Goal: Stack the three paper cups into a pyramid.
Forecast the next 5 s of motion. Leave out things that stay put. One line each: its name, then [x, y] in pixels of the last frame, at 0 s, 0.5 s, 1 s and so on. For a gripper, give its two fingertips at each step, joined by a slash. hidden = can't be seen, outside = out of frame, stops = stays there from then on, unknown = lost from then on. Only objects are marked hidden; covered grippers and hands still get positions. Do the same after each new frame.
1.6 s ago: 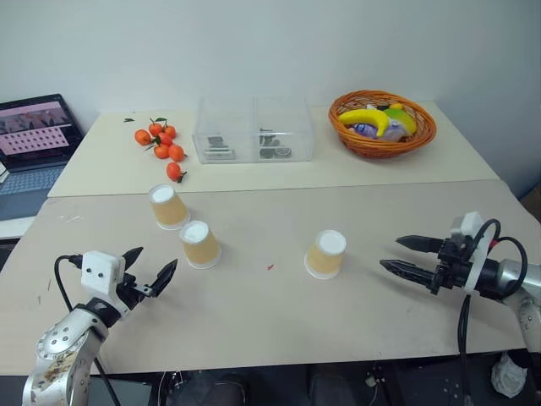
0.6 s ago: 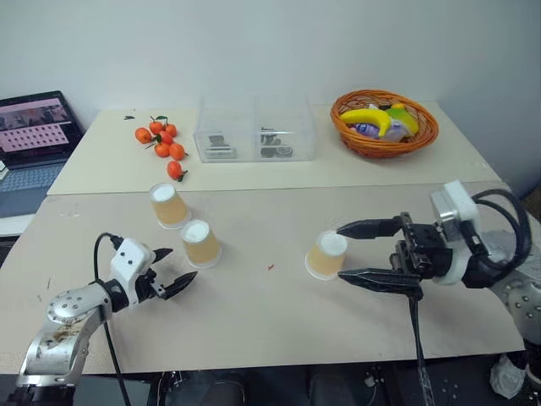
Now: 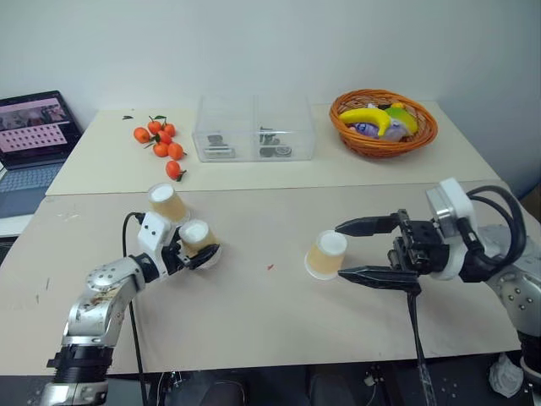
tan paper cup: [200, 244] [231, 234] [258, 229] [270, 240] stops
tan paper cup: [169, 206] [169, 206] [169, 206] [169, 206] [169, 206] [169, 206] [169, 206] [170, 205] [176, 204] [200, 213] [234, 230]
left gripper: [195, 227]/[220, 244] [228, 220]/[251, 236] [257, 215]/[280, 231] [267, 209]/[290, 235] [206, 198]/[234, 216] [145, 217]/[178, 225] [133, 219]/[166, 223] [145, 203]/[176, 208] [165, 192]/[191, 197] [193, 195]/[215, 204] [228, 210]/[250, 227]
right gripper: [334, 228]/[337, 271] [332, 228]/[333, 270] [330, 228]/[329, 268] [329, 228]/[328, 269] [339, 208]/[331, 244] [341, 197]/[329, 230] [339, 199]/[327, 232] [340, 200]/[328, 233] stops

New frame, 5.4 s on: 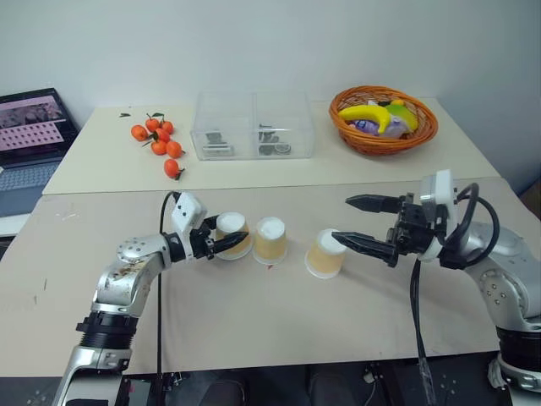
tan paper cup: [325, 254] [325, 254] [325, 254] [325, 254] [325, 254] [324, 253] [323, 249] [321, 238] [307, 207] [260, 179] [240, 195]
left gripper: [227, 216]/[249, 233] [232, 212]/[256, 236] [207, 192]/[231, 211] [209, 210]/[232, 236] [211, 229]/[234, 260] [219, 231]/[240, 264] [221, 232]/[241, 265] [192, 240]/[214, 265] [174, 249]/[198, 268] [185, 251]/[210, 273] [199, 248]/[223, 272]
right gripper: [345, 200]/[331, 233] [346, 200]/[332, 233] [352, 197]/[337, 228] [354, 212]/[338, 241] [355, 226]/[339, 255] [348, 232]/[332, 260] [338, 232]/[323, 260] [332, 217]/[318, 243] [315, 182]/[302, 210] [268, 149]/[256, 182] [243, 166]/[233, 197]

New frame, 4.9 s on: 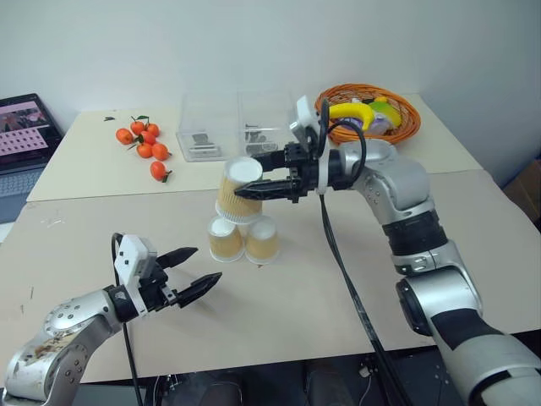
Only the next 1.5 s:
tan paper cup: [240, 190] [239, 214] stops
left gripper: [199, 249]/[222, 273] [201, 244]/[226, 268] [202, 241]/[226, 264] [203, 238]/[227, 260]
right gripper: [243, 161]/[233, 192] [239, 186]/[232, 217] [260, 179]/[254, 209] [280, 171]/[276, 200]

